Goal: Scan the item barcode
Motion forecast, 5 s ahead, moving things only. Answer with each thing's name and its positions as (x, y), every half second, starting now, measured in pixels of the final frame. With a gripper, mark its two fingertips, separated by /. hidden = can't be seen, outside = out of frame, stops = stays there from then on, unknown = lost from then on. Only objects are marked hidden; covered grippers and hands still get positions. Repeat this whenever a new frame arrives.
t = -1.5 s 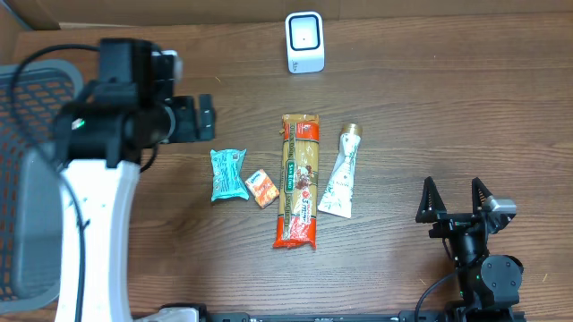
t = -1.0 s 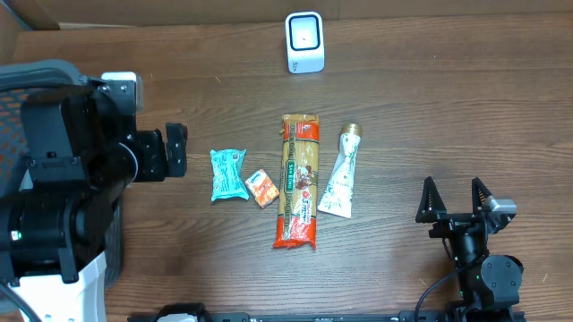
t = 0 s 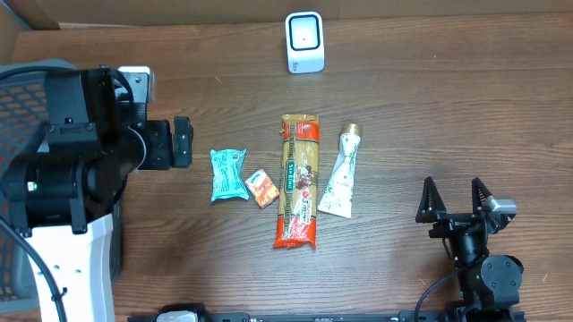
robot's left gripper: (126, 133)/(186, 132) (132, 131)/(189, 129) (126, 131)/(184, 131) (137, 110)/(195, 116) (103, 145)/(174, 153) (118, 163)/(183, 171) (124, 181)/(187, 189) stops
robot's right gripper: (427, 180)/(474, 181) (427, 180)/(474, 181) (427, 180)/(474, 181) (427, 180)/(474, 181) (427, 180)/(474, 181) (427, 180)/(474, 181) (427, 180)/(474, 181) (427, 180)/(474, 181) (430, 179)/(478, 180) (403, 190)/(447, 180) (391, 165)/(431, 160)

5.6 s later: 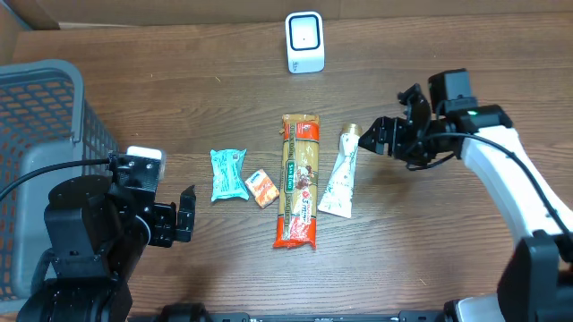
white tube with gold cap: (341, 174) (341, 174) (343, 169) (347, 165) (368, 164) (374, 163) (382, 162) (392, 161) (397, 159) stops
robot's right gripper: (360, 150)/(389, 156) (337, 176)/(370, 175) (356, 175)/(356, 175) (348, 168)/(348, 168) (374, 170)/(394, 175) (400, 143)/(419, 146) (361, 157)/(368, 156) (373, 165)/(373, 165) (376, 174)/(377, 174) (398, 139)/(418, 139) (391, 163)/(427, 158)

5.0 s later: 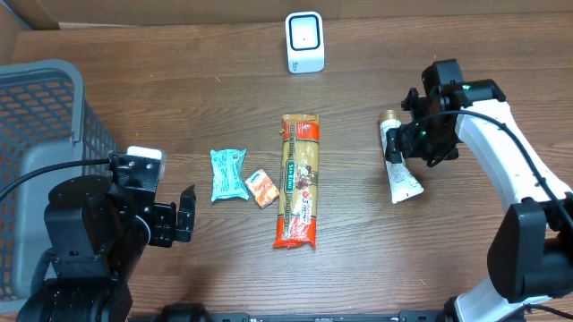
white tube with gold cap: (397, 159) (396, 159) (393, 158) (389, 158) (386, 158) (387, 158) (388, 159) (388, 162) (359, 143) (360, 133) (356, 98)
robot's right gripper: (391, 163)/(427, 158) (388, 177)/(421, 173) (389, 181)/(405, 179) (389, 179)/(389, 179) (379, 176)/(399, 177) (377, 182)/(397, 186) (381, 188)/(389, 190) (382, 187)/(382, 187) (363, 175)/(364, 175) (361, 168)/(361, 168) (346, 120)/(346, 120)

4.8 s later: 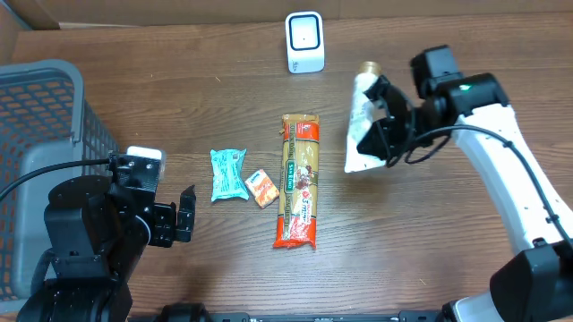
white tube with gold cap: (365, 120) (342, 65) (328, 27) (325, 23) (326, 26) (345, 29) (370, 34) (433, 80) (424, 141) (434, 150) (441, 152)
robot's right gripper: (363, 153)/(363, 153) (333, 56)/(333, 56) (340, 53)/(340, 53) (346, 52)/(346, 52) (349, 60)/(349, 60) (350, 67)/(350, 67) (373, 65)/(373, 65) (432, 120)/(432, 120) (415, 162)/(415, 162) (426, 175)/(429, 175) (417, 152)/(447, 158)

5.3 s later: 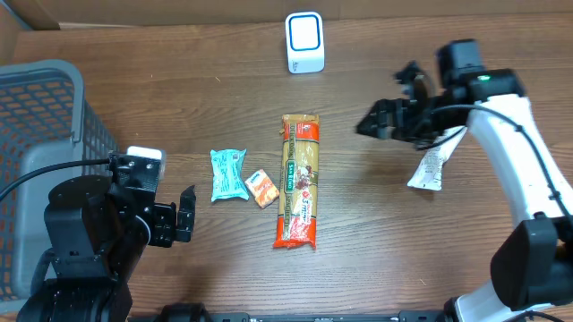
red and gold spaghetti packet: (298, 181) (298, 181) (298, 181) (297, 180) (312, 181) (355, 183) (378, 187) (342, 195) (337, 197) (337, 197) (343, 193)
robot's right gripper: (358, 136)/(391, 137) (295, 165)/(329, 163) (302, 181)/(324, 181) (307, 185)/(312, 186) (315, 188)/(317, 189) (371, 182)/(373, 181) (384, 186)/(385, 186) (319, 205)/(329, 201) (342, 154)/(384, 147) (349, 195)/(382, 191) (344, 213)/(362, 212)

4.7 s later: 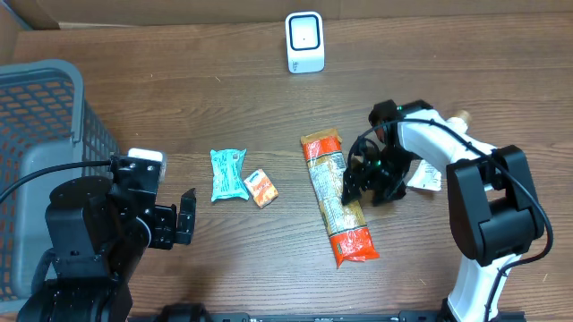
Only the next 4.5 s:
red and gold spaghetti packet: (337, 197) (347, 190) (358, 184) (368, 177) (336, 191) (329, 193) (328, 192) (322, 194) (330, 164) (335, 142)
robot's right gripper: (347, 208)/(376, 206) (347, 215)/(350, 215) (373, 192)/(376, 191) (377, 192)/(379, 191) (326, 222)/(346, 210) (325, 205)/(357, 187) (333, 228)/(361, 211) (341, 221)/(346, 218) (333, 195)/(336, 195) (335, 178)/(336, 180)

